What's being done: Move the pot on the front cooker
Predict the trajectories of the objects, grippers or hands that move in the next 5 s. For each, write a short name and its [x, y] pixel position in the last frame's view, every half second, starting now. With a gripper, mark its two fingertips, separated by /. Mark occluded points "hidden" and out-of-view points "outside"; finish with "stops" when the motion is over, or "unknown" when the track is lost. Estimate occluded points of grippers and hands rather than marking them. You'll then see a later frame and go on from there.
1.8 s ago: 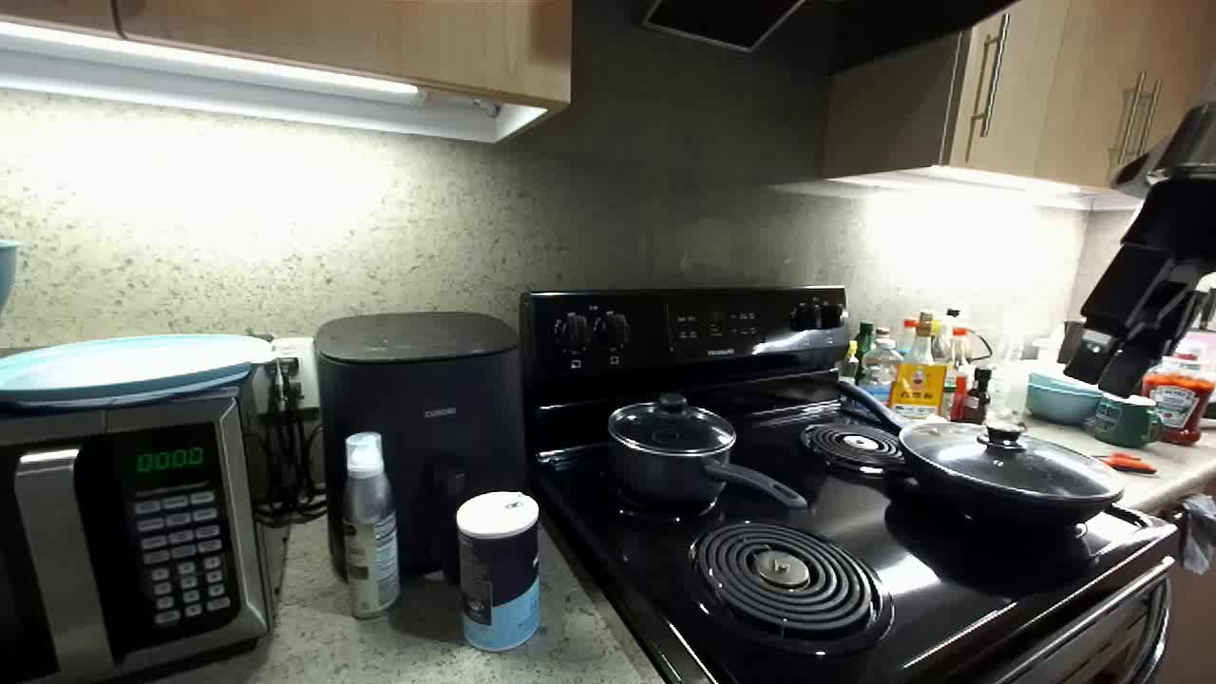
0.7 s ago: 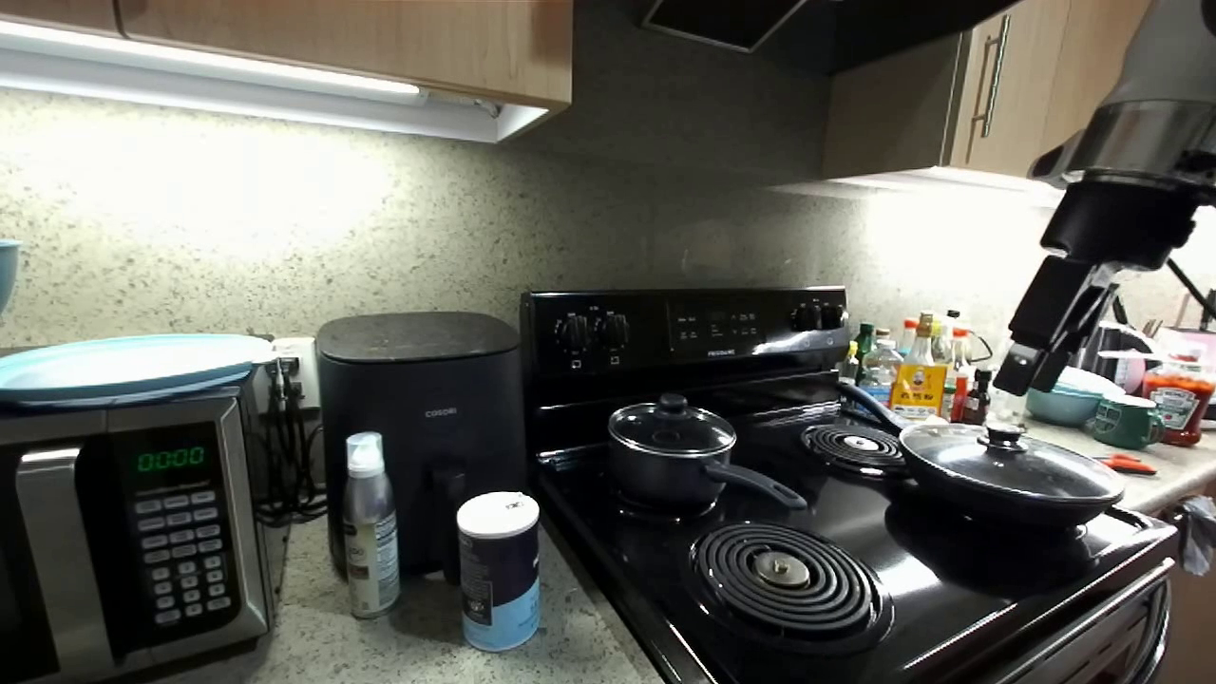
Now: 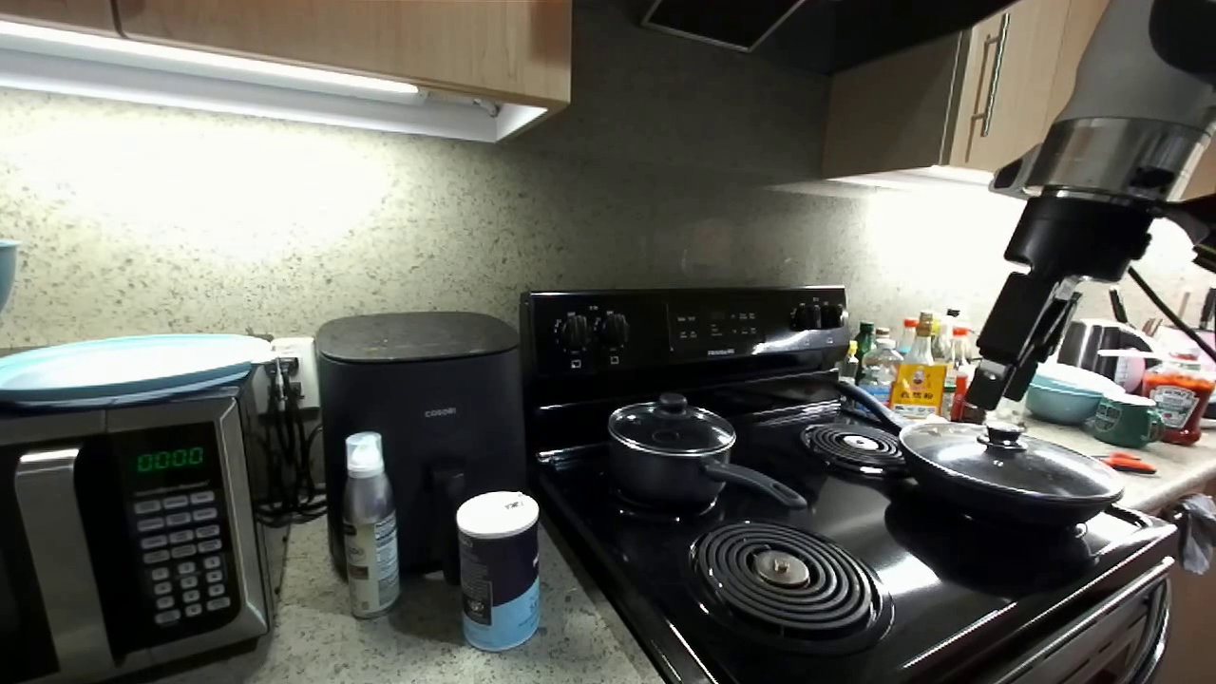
gripper: [1008, 399]/[980, 406] [946, 432]/[916, 441] [932, 435]/[900, 442] [877, 485]/[835, 502] [864, 503]/[819, 522] [825, 498]/[774, 513] [802, 498]/[747, 507] [794, 487]/[736, 492] [784, 490]/[724, 492] [783, 495]/[726, 498] [768, 504]/[738, 505]

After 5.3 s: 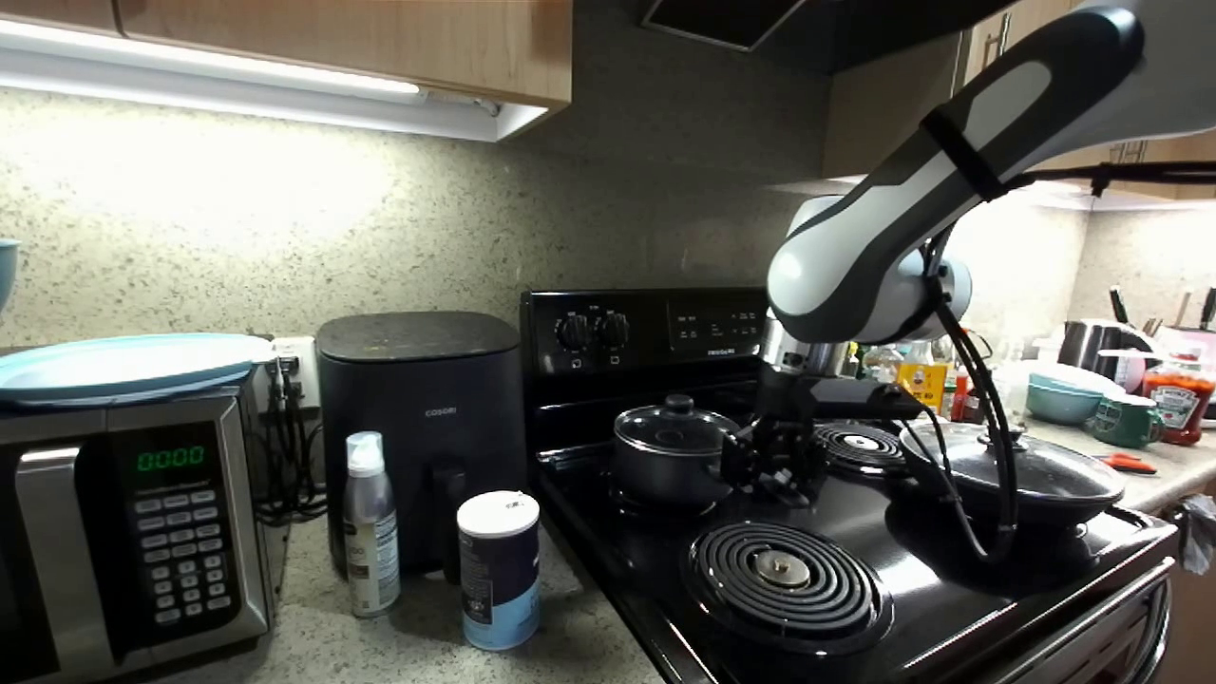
dark saucepan with glass lid: [686, 458] [729, 476] [733, 479] [749, 493] [754, 496] [758, 498] stops
gripper: [766, 510]/[754, 511] [842, 537]/[841, 537] [849, 539]/[849, 539] [874, 579]/[874, 579] [918, 597]/[918, 597] [922, 600]/[922, 600] [961, 611]/[961, 611] [963, 612]/[963, 612] [964, 600]/[949, 615] [953, 583]/[926, 607] [908, 576]/[864, 599]

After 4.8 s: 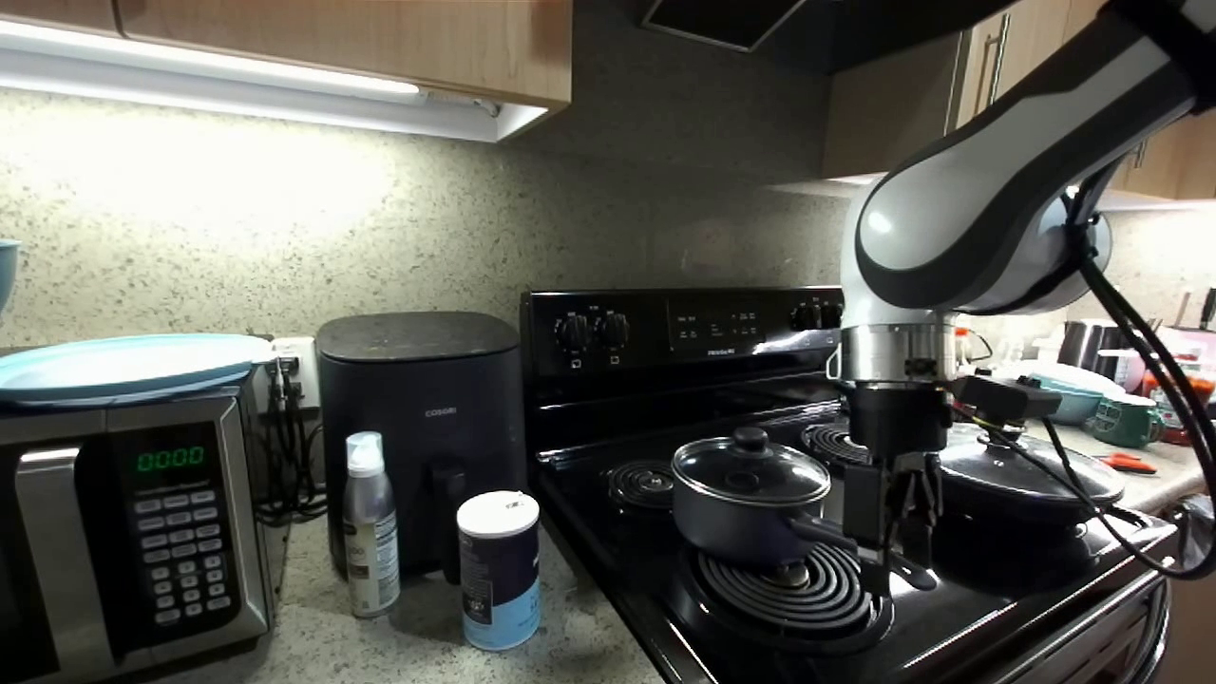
gripper: [918, 569]/[879, 593] [904, 581]/[860, 604] [893, 591]/[867, 605] [882, 597]/[878, 600] [975, 620]/[975, 620] [1005, 610]/[1006, 618] [986, 589]/[987, 609] [952, 560]/[948, 587] [899, 544]/[882, 566] stops

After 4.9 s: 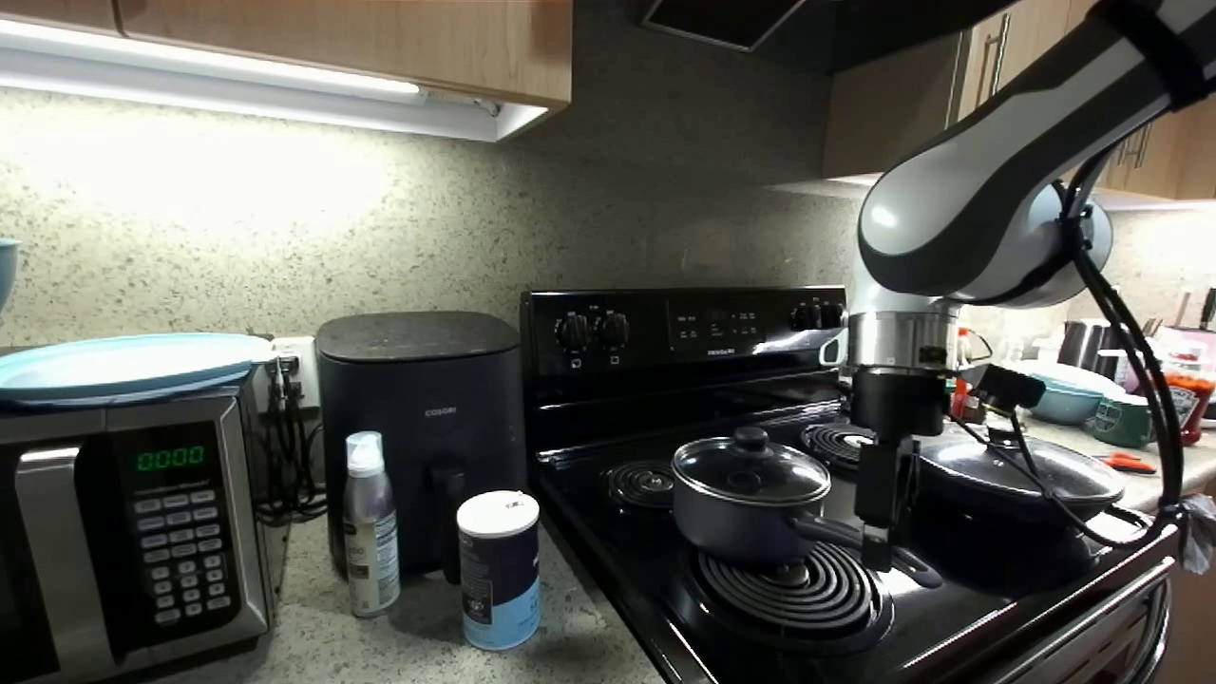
dark saucepan with glass lid: [766, 503] [765, 504] [754, 507] [741, 516] [744, 532] [753, 532] [769, 526] [784, 521] [796, 527] [809, 534] [813, 538]
gripper: [898, 548]/[878, 570] [896, 561]/[879, 581] [893, 570]/[883, 580] [910, 574]/[904, 584] [946, 564]/[944, 572] [958, 566]/[955, 572] [962, 568]/[958, 574] [985, 561]/[980, 567] [987, 566]/[983, 572] [1030, 578]/[1028, 585] [1039, 585]/[1037, 593]

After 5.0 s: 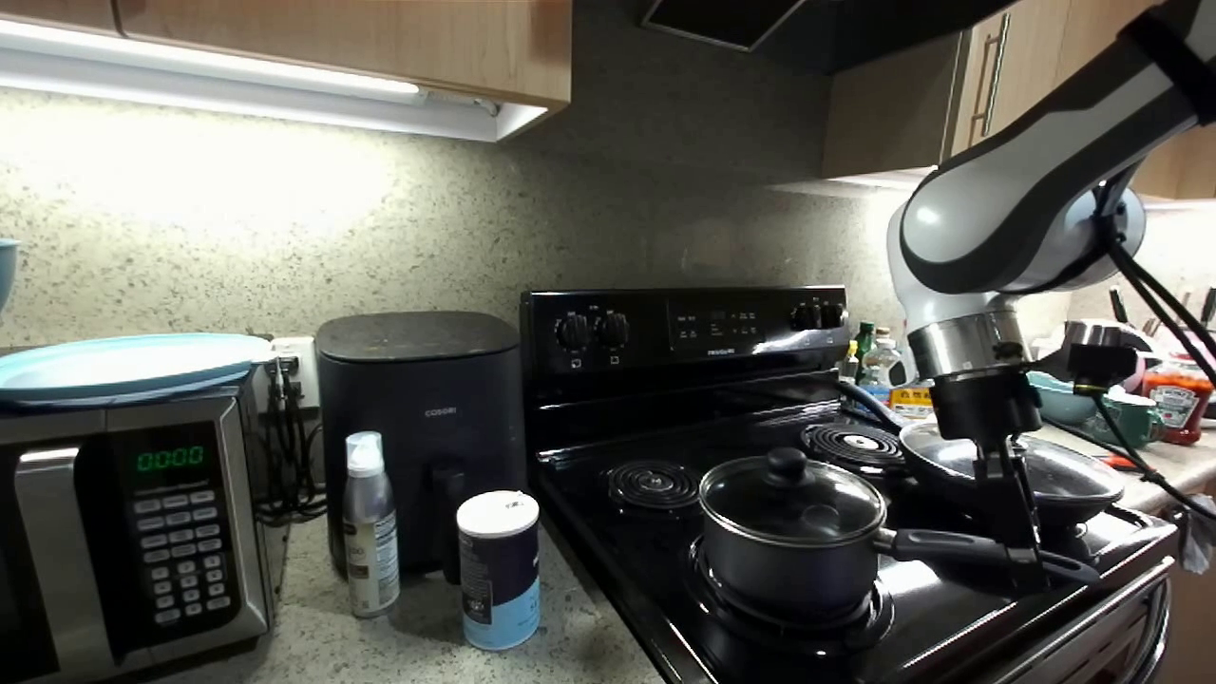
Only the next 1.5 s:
gripper: [1039, 585]/[1037, 593] [1049, 621]/[1047, 629] [1044, 622]/[1042, 632] [1023, 593]/[1018, 615]

